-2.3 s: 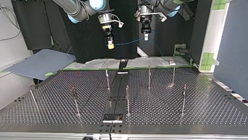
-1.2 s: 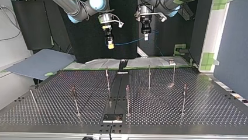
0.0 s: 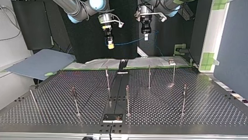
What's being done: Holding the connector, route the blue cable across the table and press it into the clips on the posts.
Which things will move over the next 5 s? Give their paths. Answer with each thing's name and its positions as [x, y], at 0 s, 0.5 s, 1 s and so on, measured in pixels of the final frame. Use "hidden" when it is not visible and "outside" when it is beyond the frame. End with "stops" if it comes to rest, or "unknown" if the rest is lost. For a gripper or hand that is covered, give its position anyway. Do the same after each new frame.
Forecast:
robot's left gripper: [146, 40] [146, 40] [146, 40] [146, 40] [146, 40] [146, 40] [146, 39] [146, 39] [146, 39] [147, 39] [155, 37]
robot's right gripper: [112, 46] [112, 46] [112, 46] [112, 46] [112, 46] [112, 46] [112, 46] [111, 46] [112, 45] [112, 45] [115, 50]

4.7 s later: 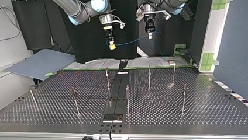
blue cable with connector: [141, 38] [145, 42] [148, 49] [153, 54] [159, 57] [164, 62] [167, 69] [170, 74] [172, 78] [174, 81] [175, 84]
robot's left gripper: [150, 38] [157, 40] [163, 49] [169, 54] [180, 59] [186, 66] [189, 75] [192, 81] [196, 86] [202, 92] [203, 98]
robot's right gripper: [113, 46] [117, 53] [120, 58] [126, 63] [133, 67] [138, 73] [142, 77] [144, 85] [148, 88] [149, 88] [148, 92]

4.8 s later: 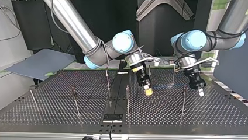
blue cable with connector: [175, 82] [174, 86] [173, 90] [174, 89] [174, 88] [171, 89] [168, 89] [166, 89] [165, 90] [163, 91] [163, 91]
robot's left gripper: [203, 96] [200, 100] [199, 102] [201, 98] [197, 90] [196, 84] [190, 77] [181, 73] [169, 82] [160, 88] [167, 89]
robot's right gripper: [149, 91] [148, 95] [148, 100] [150, 98] [150, 93] [146, 93] [142, 93] [137, 92] [134, 93] [131, 95] [131, 95]

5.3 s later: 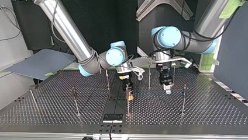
blue cable with connector: [163, 91] [163, 93] [164, 93] [166, 90] [169, 85] [166, 79] [164, 75] [163, 71] [162, 68] [161, 70] [161, 71]
robot's left gripper: [167, 91] [168, 98] [169, 103] [169, 101] [166, 90] [165, 82] [165, 73] [164, 65] [160, 59] [157, 64] [158, 67]
robot's right gripper: [131, 95] [131, 95] [130, 96] [131, 95] [129, 88] [130, 81] [133, 76] [131, 69] [129, 66] [127, 68] [124, 70]

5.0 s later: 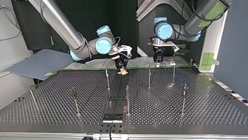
blue cable with connector: [161, 71] [159, 72] [157, 73] [156, 76] [156, 76] [157, 75] [156, 73] [156, 72] [155, 72] [153, 72] [152, 73]
robot's left gripper: [158, 67] [160, 71] [161, 74] [164, 84] [166, 81] [165, 78] [161, 73] [156, 63] [142, 60] [137, 65] [137, 69]
robot's right gripper: [124, 70] [123, 71] [120, 73] [118, 77] [118, 77] [118, 76] [119, 76] [119, 76] [118, 76] stops

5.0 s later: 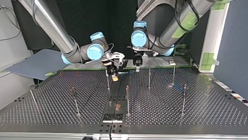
blue cable with connector: [152, 73] [152, 73] [152, 73] [152, 73] [152, 73] [152, 73] [152, 73] [153, 75] [150, 75] [147, 77] [144, 79]
robot's left gripper: [137, 69] [136, 74] [136, 76] [138, 75] [137, 75] [137, 75] [138, 75] [139, 77] [141, 80] [143, 85] [142, 90]
robot's right gripper: [116, 77] [116, 77] [115, 77] [115, 77] [115, 77] [114, 77] [114, 80] [113, 79] [107, 82] [100, 86] [90, 90]

